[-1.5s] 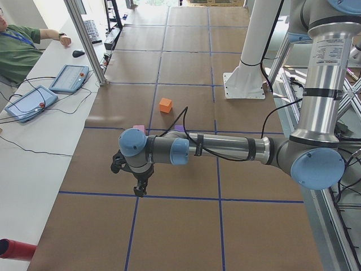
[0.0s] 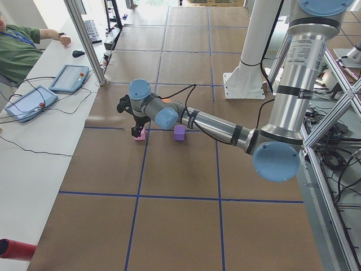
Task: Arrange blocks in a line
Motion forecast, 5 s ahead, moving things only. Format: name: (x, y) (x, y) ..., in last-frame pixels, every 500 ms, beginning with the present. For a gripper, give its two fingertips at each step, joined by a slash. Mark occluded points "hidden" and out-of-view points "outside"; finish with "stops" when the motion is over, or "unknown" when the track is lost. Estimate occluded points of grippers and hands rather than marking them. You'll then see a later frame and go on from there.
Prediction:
orange block: (165, 105) (165, 105) (165, 105) (165, 105) (164, 107) (162, 109) (160, 118) (159, 127) (157, 133) stops
black robot gripper: (135, 137)/(138, 133) (144, 111)/(146, 108) (152, 109)/(156, 104) (161, 110)/(167, 102) (161, 112)/(165, 104) (160, 114)/(163, 107) (158, 122)/(161, 115) (156, 131)/(158, 124) (151, 140)/(153, 133) (141, 149)/(143, 143) (140, 168)/(143, 163)

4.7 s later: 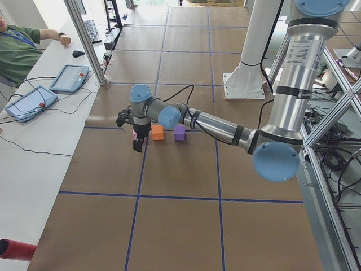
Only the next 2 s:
black robot gripper: (138, 152)/(140, 147) (142, 176)/(144, 171) (146, 199)/(148, 194) stops

